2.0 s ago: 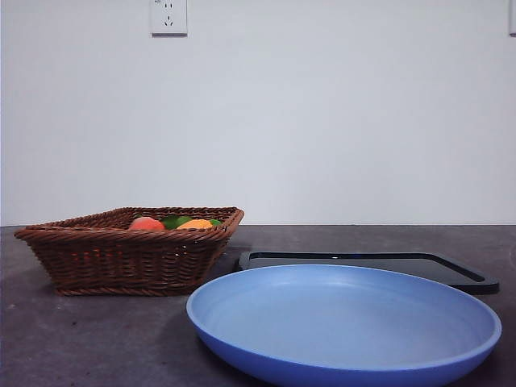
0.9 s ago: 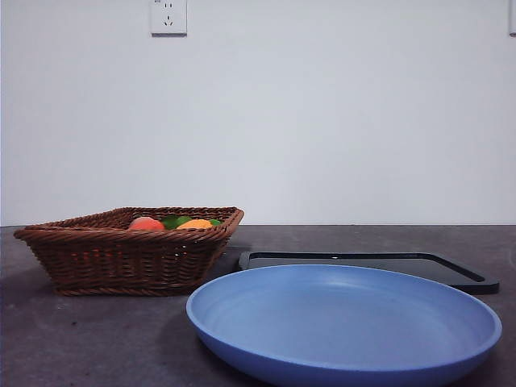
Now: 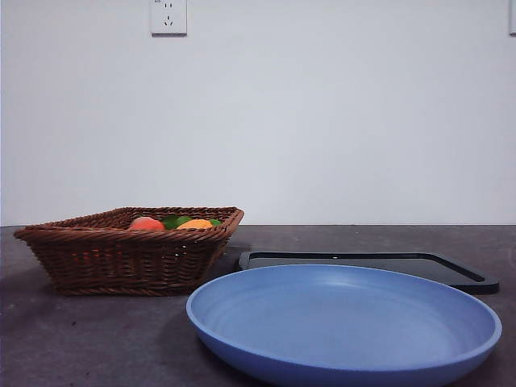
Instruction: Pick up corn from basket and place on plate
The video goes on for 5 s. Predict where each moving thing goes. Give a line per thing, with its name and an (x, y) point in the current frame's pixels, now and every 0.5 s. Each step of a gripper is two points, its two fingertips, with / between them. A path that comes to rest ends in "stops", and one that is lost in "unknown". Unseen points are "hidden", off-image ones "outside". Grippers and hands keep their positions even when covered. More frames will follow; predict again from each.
blue plate: (343, 325) (343, 325) (343, 325) (343, 325) (352, 316) (386, 191) (411, 167) (411, 167) (411, 167) (411, 167) (388, 181)
yellow corn cob: (189, 237) (189, 237) (189, 237) (189, 237) (189, 237) (189, 237) (189, 237) (189, 236) (188, 236) (185, 235) (191, 136)
left gripper: outside outside outside outside (0, 93)/(13, 56) (91, 145)/(142, 112) (156, 226)/(205, 204) (173, 243)/(219, 225) (173, 244)/(213, 228) (161, 242)/(195, 232) (168, 143)/(206, 128)
right gripper: outside (484, 136)/(491, 141) (427, 259)/(466, 277) (427, 302)/(444, 304) (431, 281)/(443, 280) (471, 164)/(483, 165) (502, 138)/(514, 140) (502, 138)/(514, 140) (502, 138)/(514, 140) (501, 138)/(513, 141) (475, 158)/(486, 161)

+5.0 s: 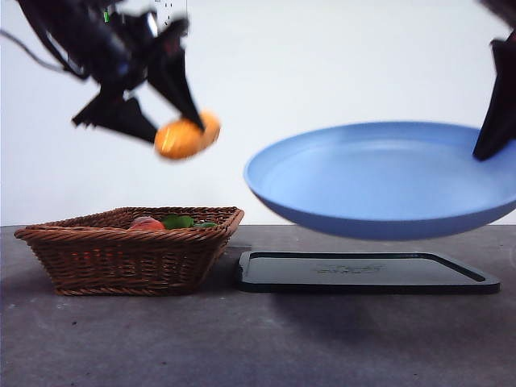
blue plate: (390, 181) (329, 183) (326, 184) (330, 181) (337, 214) (338, 252) (343, 255) stops
yellow corn cob: (187, 136) (282, 128) (303, 168) (343, 176) (343, 213) (343, 248) (348, 249) stops
left gripper: (164, 143)/(202, 129) (259, 141)/(301, 115) (269, 171)/(316, 152) (285, 98)/(328, 55) (284, 73)/(327, 26) (284, 73)/(327, 26) (283, 73)/(327, 26) (275, 77)/(318, 31) (261, 77)/(281, 56) (265, 70)/(271, 66) (265, 48)/(271, 44)
right gripper: (477, 157)/(489, 160) (414, 185)/(424, 186) (411, 183)/(422, 185) (415, 177)/(424, 182) (404, 213)/(412, 218) (406, 251)/(414, 256) (405, 241)/(432, 258) (422, 93)/(452, 113) (433, 60)/(447, 73) (434, 82)/(444, 88) (437, 83)/(447, 89)

